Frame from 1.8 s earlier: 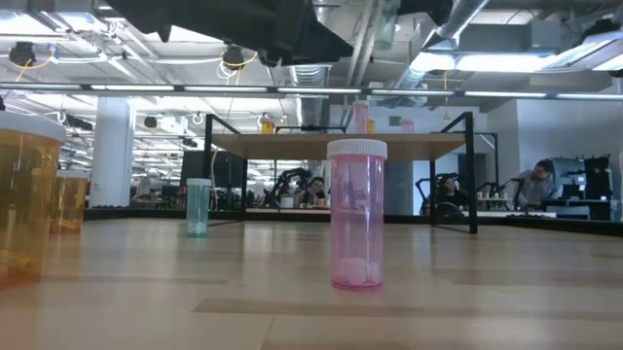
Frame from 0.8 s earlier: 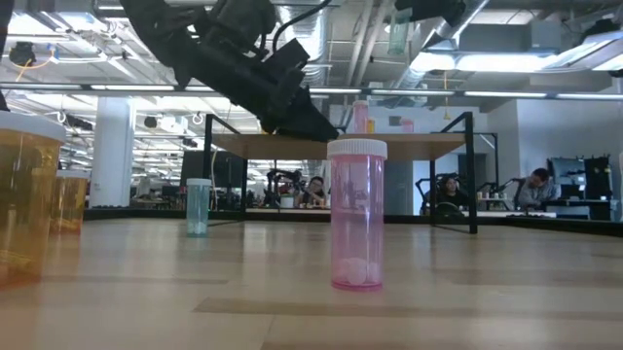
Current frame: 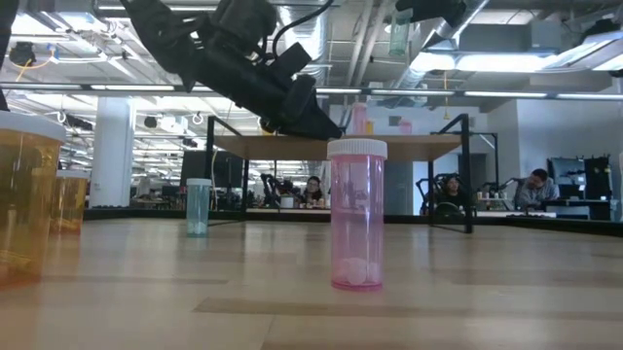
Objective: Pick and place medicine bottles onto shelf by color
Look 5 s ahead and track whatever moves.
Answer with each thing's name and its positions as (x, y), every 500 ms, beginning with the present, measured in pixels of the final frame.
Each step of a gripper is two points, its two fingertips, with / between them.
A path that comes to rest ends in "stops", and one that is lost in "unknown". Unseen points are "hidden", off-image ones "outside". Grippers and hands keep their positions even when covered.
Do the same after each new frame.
teal pill bottle: (400, 31) (400, 31) (400, 31) (400, 31) (402, 39) (408, 59) (408, 95) (400, 125) (401, 119) (399, 124) (399, 128)
robot's left gripper: (328, 137)/(339, 135) (325, 137)/(336, 136) (325, 133)/(337, 131) (333, 143)/(346, 142) (338, 145)/(351, 147) (336, 125)/(349, 128) (325, 38)/(336, 32) (275, 1)/outside stops
robot's right gripper: (396, 10)/(398, 22) (396, 9)/(397, 21) (396, 9)/(398, 22) (397, 10)/(398, 22) (397, 10)/(398, 22) (402, 41)/(406, 49) (399, 89)/(406, 93) (390, 115)/(398, 117) (392, 97)/(398, 102) (391, 115)/(398, 119) (390, 117)/(398, 121)

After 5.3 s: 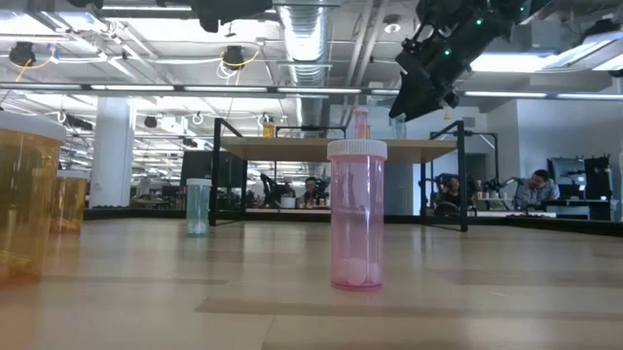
wide amber pill bottle: (66, 202) (66, 202) (66, 202) (66, 202) (66, 202) (66, 202) (66, 202) (73, 203) (108, 205) (128, 211) (123, 211)
robot's left gripper: (272, 3)/outside (273, 5)/outside (273, 12)/outside (253, 40)/(250, 28) (176, 119)/(165, 107) (89, 154)/(78, 149) (87, 154)/(72, 147) (74, 177)/(56, 172) (79, 173)/(60, 168) (111, 174)/(93, 179) (124, 180)/(84, 186)
robot's right gripper: (389, 116)/(400, 122) (400, 98)/(411, 104) (445, 26)/(447, 42) outside/(498, 15) (502, 33)/(489, 53) (479, 32)/(468, 49) (474, 43)/(464, 57) (472, 41)/(463, 56) stops

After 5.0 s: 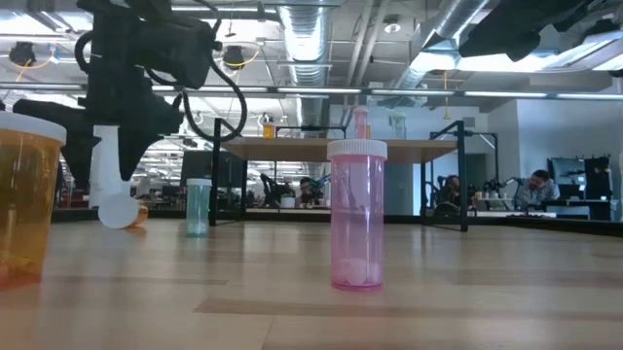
wide amber pill bottle: (123, 211) (119, 211) (121, 211) (125, 203) (160, 144) (239, 23) (255, 86) (260, 112) (259, 117) stops
robot's left gripper: (124, 180)/(84, 186) (134, 194)/(86, 191) (140, 218)/(94, 215) (136, 216)/(103, 216) (171, 147)/(140, 147) (246, 16)/(242, 4) (268, 86)/(271, 76) (262, 109)/(267, 101) (261, 112)/(266, 104) (262, 113)/(268, 104) (262, 118)/(268, 109)
robot's right gripper: (468, 40)/(459, 54) (468, 40)/(459, 54) (468, 40)/(459, 54) (468, 40)/(459, 54) (468, 39)/(459, 54) (453, 47)/(448, 60) stops

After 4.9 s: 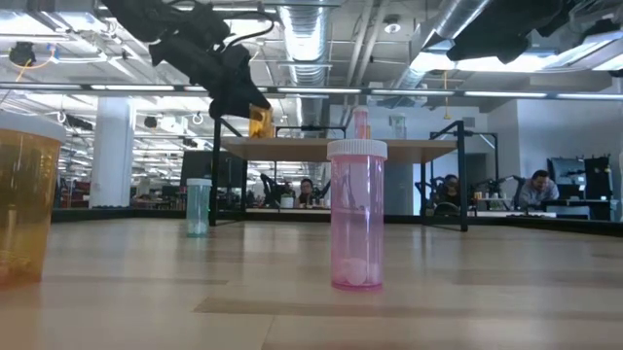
teal pill bottle: (198, 208) (198, 208) (198, 208) (198, 208) (198, 208) (198, 208) (198, 208) (198, 208) (227, 161) (265, 90) (294, 58)
robot's left gripper: (262, 118)/(268, 109) (262, 120)/(269, 109) (262, 108)/(269, 97) (246, 59)/(249, 47) (210, 83)/(200, 68) (196, 155)/(178, 151) (208, 192)/(191, 196) (213, 196)/(203, 197) (233, 164)/(229, 162) (286, 65)/(285, 59) (290, 38)/(292, 33)

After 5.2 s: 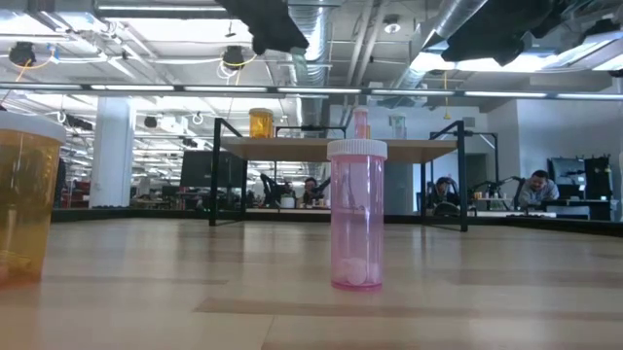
teal pill bottle: (300, 64) (305, 109) (302, 122) (303, 129) stops
robot's left gripper: (304, 54)/(306, 49) (311, 100)/(314, 97) (308, 113)/(311, 110) (309, 124)/(312, 121) (304, 127)/(309, 124) (302, 125)/(310, 121) (293, 77)/(300, 71) (269, 37)/(272, 25) outside outside (266, 1)/outside
robot's right gripper: (447, 46)/(442, 59) (453, 42)/(446, 56) (455, 47)/(448, 60) (455, 47)/(448, 60) (455, 47)/(448, 60) (455, 47)/(448, 60) (455, 47)/(449, 60) (452, 38)/(446, 53) outside/(478, 9) outside outside

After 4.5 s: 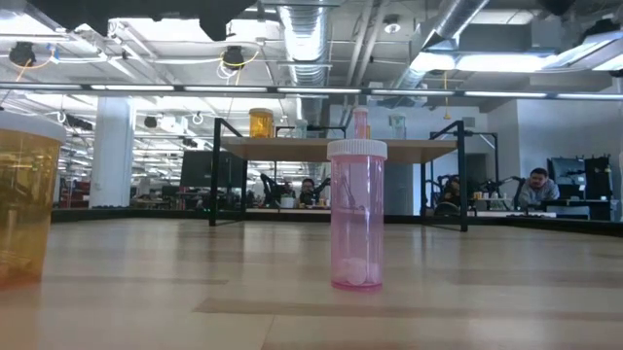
pink pill bottle: (357, 214) (357, 214) (357, 214) (357, 214) (357, 214) (356, 213) (352, 190) (334, 85) (325, 28) (336, 59) (343, 110)
pink pill bottle: (361, 123) (361, 123) (361, 123) hidden (361, 123) (361, 123) (361, 123) (361, 123) (361, 123) (361, 123) (376, 129)
robot's left gripper: outside (266, 1)/outside (266, 6)/outside (266, 8)/outside (266, 11)/outside (266, 13)/outside (266, 14)/outside (265, 17)/outside (266, 12)/outside (266, 15)/outside (267, 10)/outside
robot's right gripper: outside outside outside/(353, 53) (375, 125)/(357, 159) (386, 154)/(359, 180) (372, 156)/(350, 180) (358, 166)/(348, 177) (348, 13)/(340, 32) (329, 18)/(332, 24) (343, 59)/(348, 63) (331, 76)/(337, 80)

